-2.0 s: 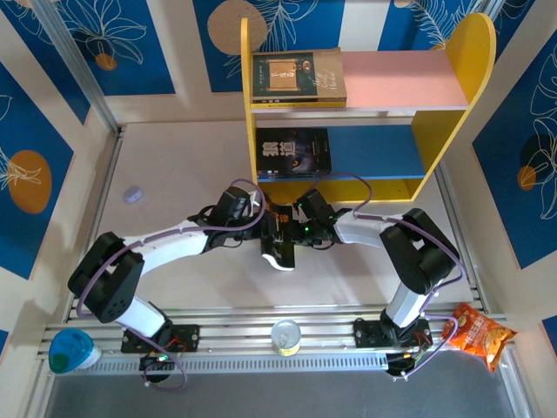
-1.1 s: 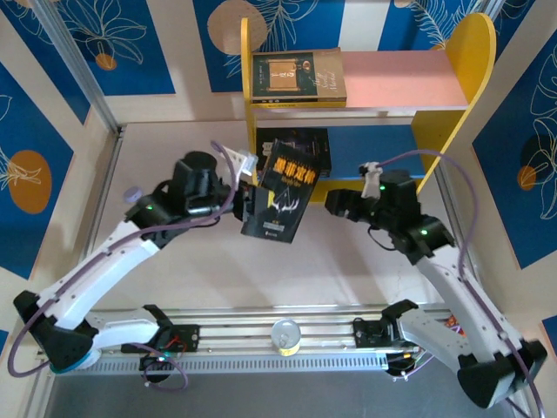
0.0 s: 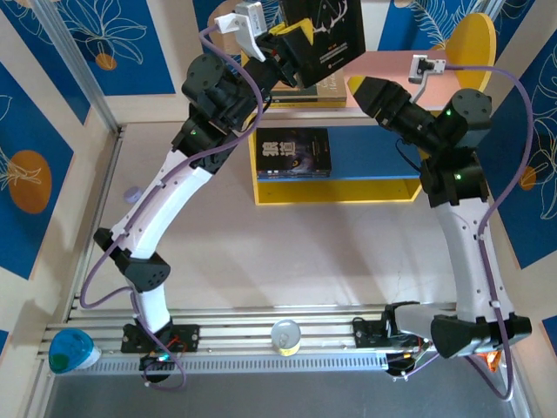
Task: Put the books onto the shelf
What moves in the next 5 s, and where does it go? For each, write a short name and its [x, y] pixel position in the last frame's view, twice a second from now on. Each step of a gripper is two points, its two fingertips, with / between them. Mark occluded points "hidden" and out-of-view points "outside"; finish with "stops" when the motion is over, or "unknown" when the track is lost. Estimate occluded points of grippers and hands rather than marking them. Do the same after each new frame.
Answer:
black book with antlers: [317, 16] [326, 7] [325, 8] [325, 8] [324, 13] [322, 25] [326, 38] [328, 56] [322, 62] [317, 59] [310, 61]
robot's left gripper: [305, 22]/[309, 22] [313, 10]/[317, 11] [316, 15]/[322, 15] [320, 23]/[326, 23] [317, 30]/[322, 29] [310, 39]/[324, 37] [301, 56]/[316, 53] [275, 64]/[289, 60] [245, 66]/[260, 62] [231, 74]/[249, 70] [226, 77]/[244, 73]
robot's right gripper: [351, 80]/[362, 88] [350, 58]/[354, 70] [353, 60]/[354, 70] [353, 51]/[351, 60] [356, 48]/[355, 49] [360, 50]/[360, 51] [370, 62]/[370, 63] [366, 76]/[366, 77] [362, 76]/[362, 77] [358, 65]/[358, 65] [353, 63]/[353, 64]

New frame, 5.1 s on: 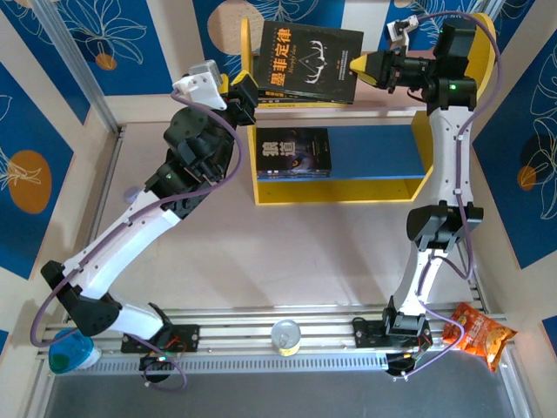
black book with antlers: [309, 63] [303, 71] [305, 73] [305, 74] [302, 74] stops
robot's left gripper: [225, 77]/[244, 73] [224, 77]/[243, 73] [224, 78]/[243, 74] [226, 79]/[245, 76] [227, 81]/[246, 78] [221, 82]/[240, 78] [220, 85]/[239, 81] [216, 83]/[236, 79] [215, 85]/[234, 81] [212, 86]/[231, 82] [204, 96]/[226, 93]
robot's right gripper: [351, 66]/[351, 67] [347, 64]/[347, 69] [349, 60]/[354, 70] [352, 68]/[357, 75] [346, 70]/[350, 75] [342, 71]/[346, 75] [341, 69]/[345, 73] [340, 68]/[345, 72] [339, 67]/[344, 72] [338, 66]/[345, 72] [346, 66]/[358, 74]

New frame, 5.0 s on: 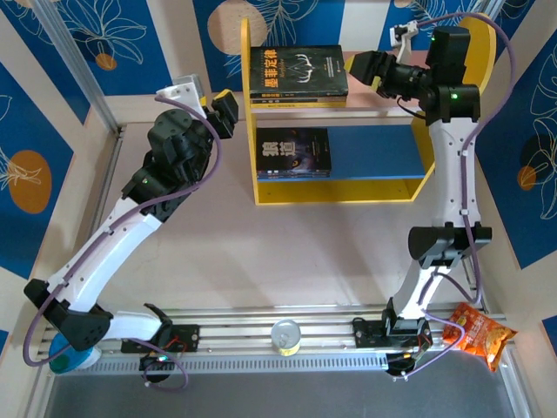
robot's left gripper: [204, 96]/[226, 92] [193, 99]/[229, 101] [176, 120]/[219, 127] [141, 175]/[178, 172] [144, 194]/[176, 189] [152, 199]/[183, 196] [162, 204]/[192, 204] [163, 200]/[192, 200] stops
robot's right gripper: [346, 65]/[358, 74] [361, 94]/[385, 99] [343, 146]/[376, 145] [356, 170]/[391, 173] [365, 169]/[400, 174] [363, 175]/[398, 177] [356, 178]/[389, 176] [360, 185]/[392, 186] [363, 194]/[393, 195] [355, 196]/[382, 196] [349, 192]/[375, 190]

